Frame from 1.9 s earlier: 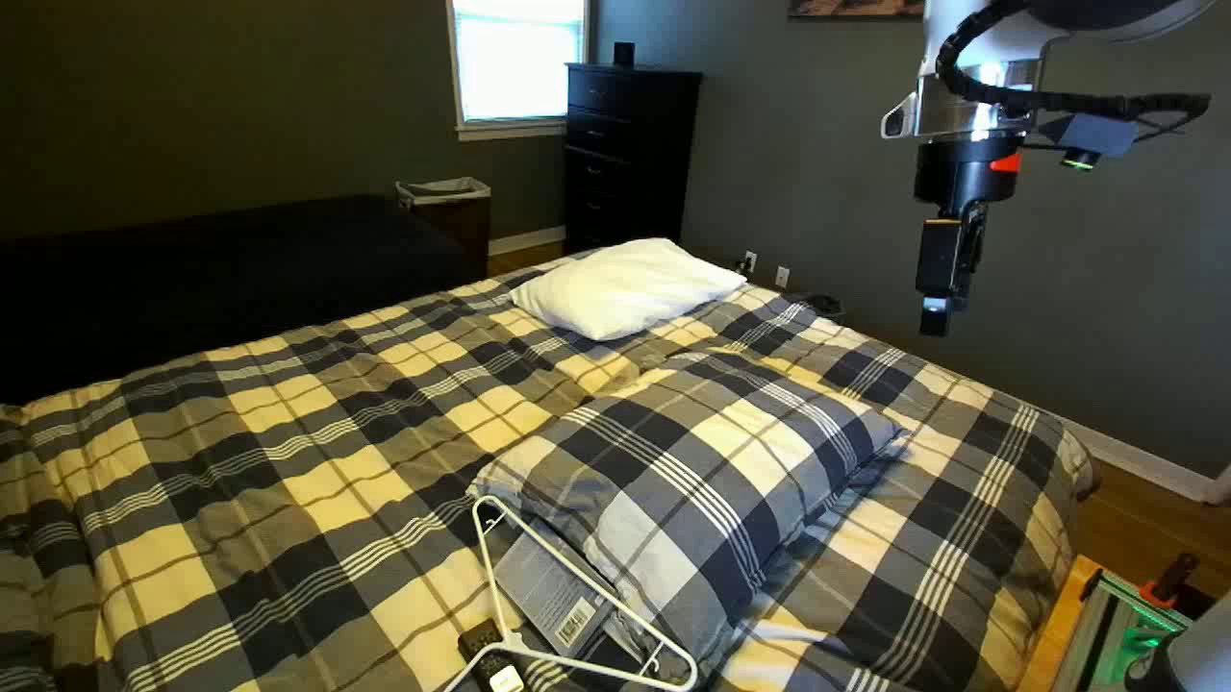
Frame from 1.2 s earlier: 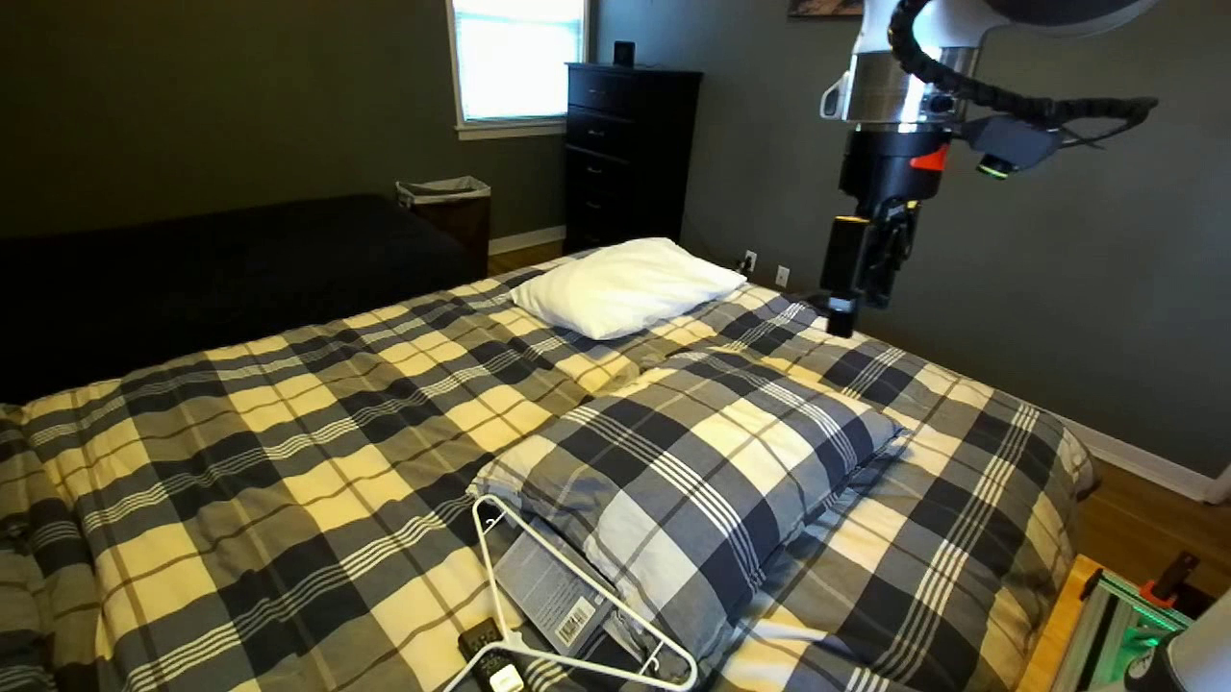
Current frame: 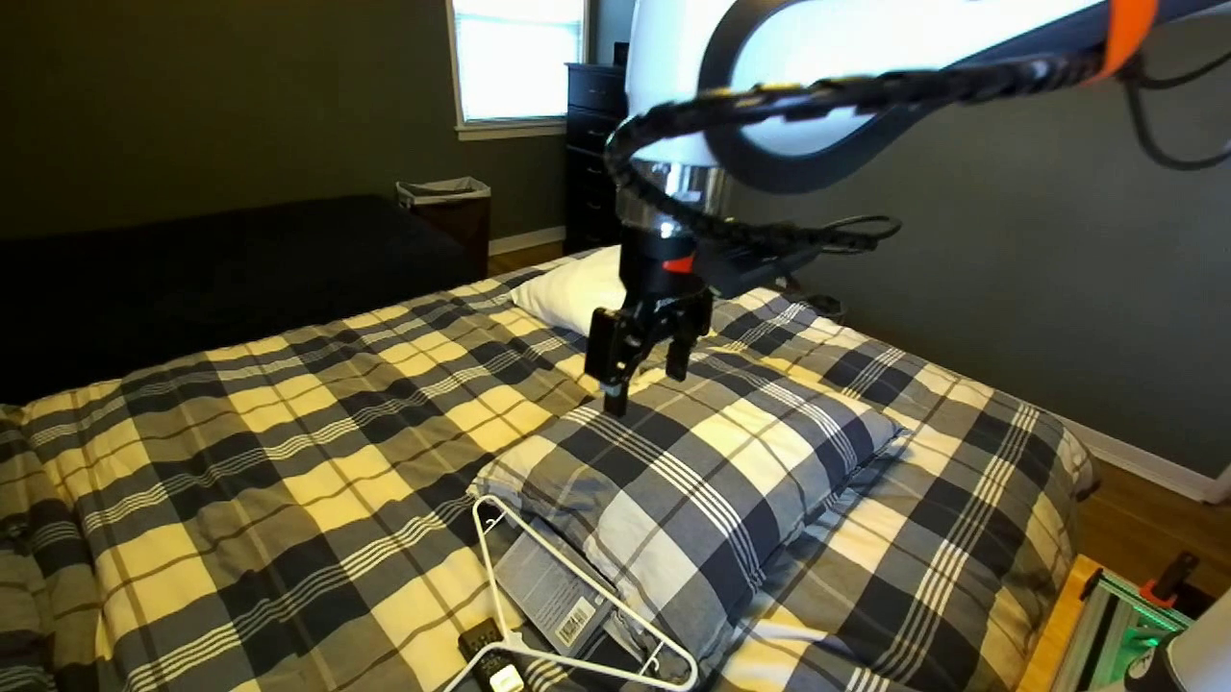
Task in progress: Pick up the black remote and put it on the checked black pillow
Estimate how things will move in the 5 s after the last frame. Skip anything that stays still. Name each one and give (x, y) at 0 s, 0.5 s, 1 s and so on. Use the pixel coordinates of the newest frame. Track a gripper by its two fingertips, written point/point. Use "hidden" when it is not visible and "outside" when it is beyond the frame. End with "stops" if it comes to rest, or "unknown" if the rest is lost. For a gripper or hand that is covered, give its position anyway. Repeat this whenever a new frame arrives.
gripper: (674, 377)/(620, 410) (607, 471)/(554, 514) (600, 471)/(545, 512) (598, 515)/(548, 563) (578, 527)/(532, 576) (536, 568)/(487, 624) (502, 627)/(447, 687) (507, 684)/outside (532, 681)/outside (537, 674)/outside (544, 670)/outside

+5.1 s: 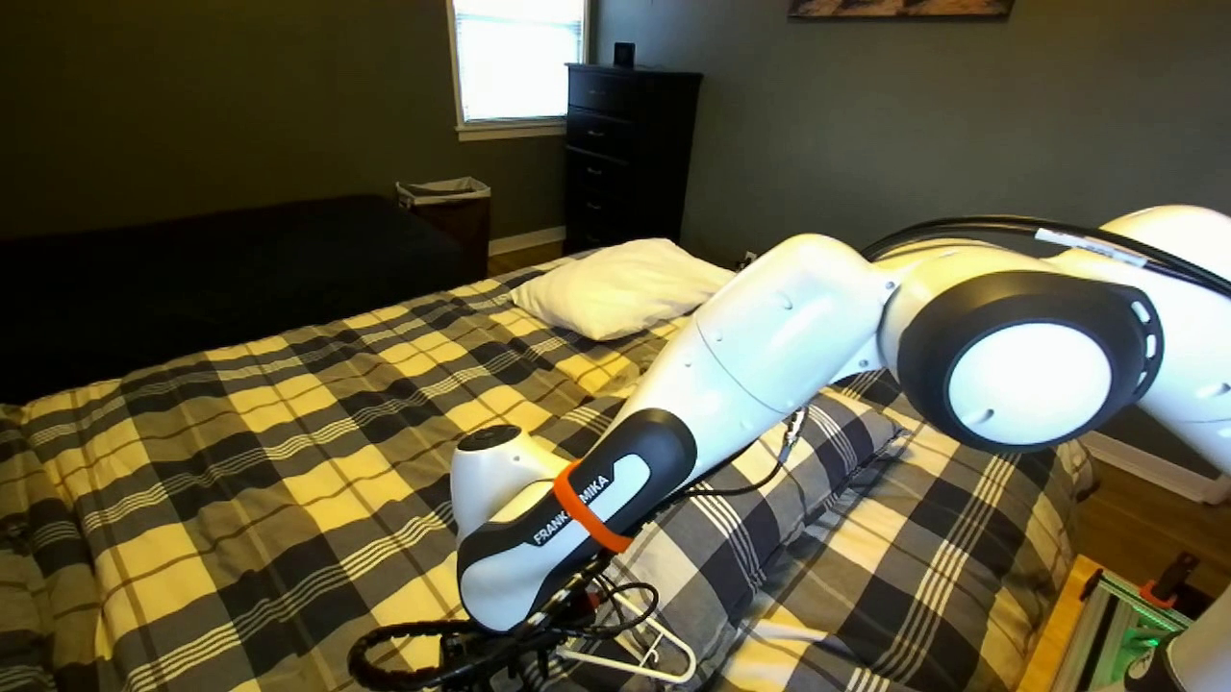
black remote: (506, 680) (506, 680) hidden hidden hidden (527, 684) (567, 625) (615, 550) (668, 506) (698, 476) (728, 433)
white plastic hanger: (562, 611) (562, 611) (557, 624) (549, 633) (539, 642) (549, 620) (577, 589) stops
gripper: (541, 671)/outside (539, 682)/outside outside outside outside (559, 685)/outside (594, 625)/(575, 659) (638, 557)/(619, 588) (686, 512)/(662, 531) (720, 487)/(694, 499) (769, 407)/(741, 406)

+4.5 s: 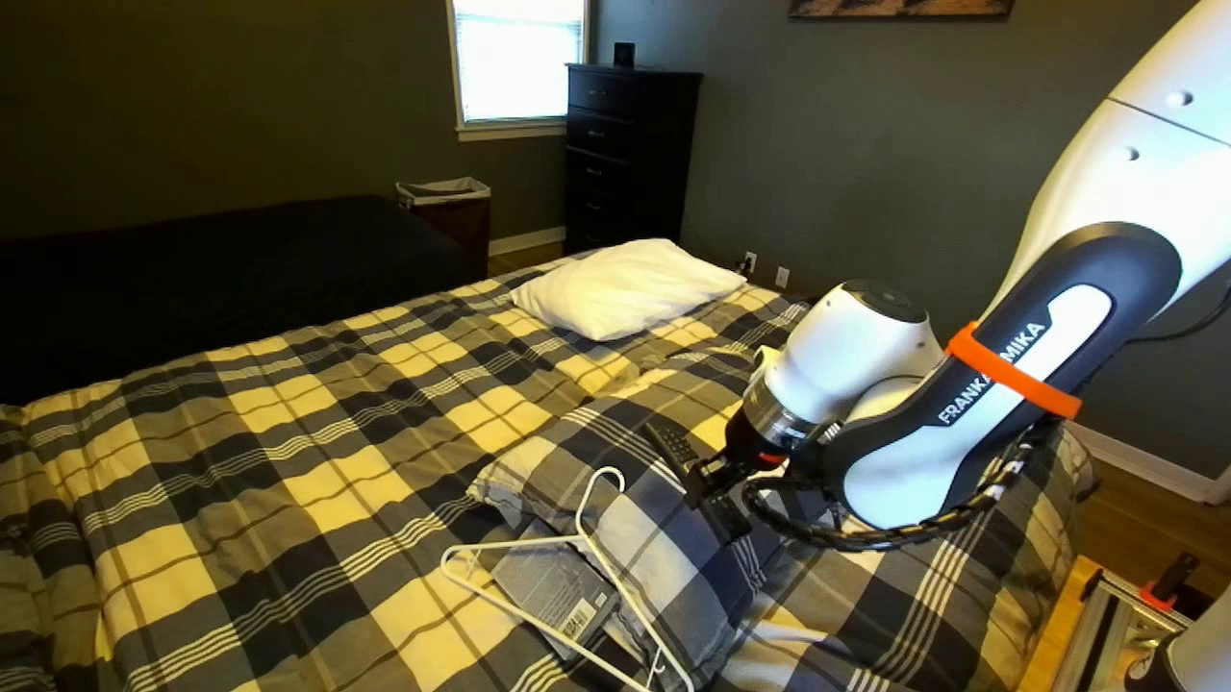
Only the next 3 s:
black remote: (696, 479) (726, 435) (755, 392) (758, 362) (707, 360) (691, 377) (682, 399)
gripper: (715, 491)/(690, 504) (765, 410)/(738, 409) (793, 410)/(770, 417) (773, 347)/(754, 360) (721, 363)/(704, 378) (709, 381)/(694, 392) (713, 377)/(687, 393)

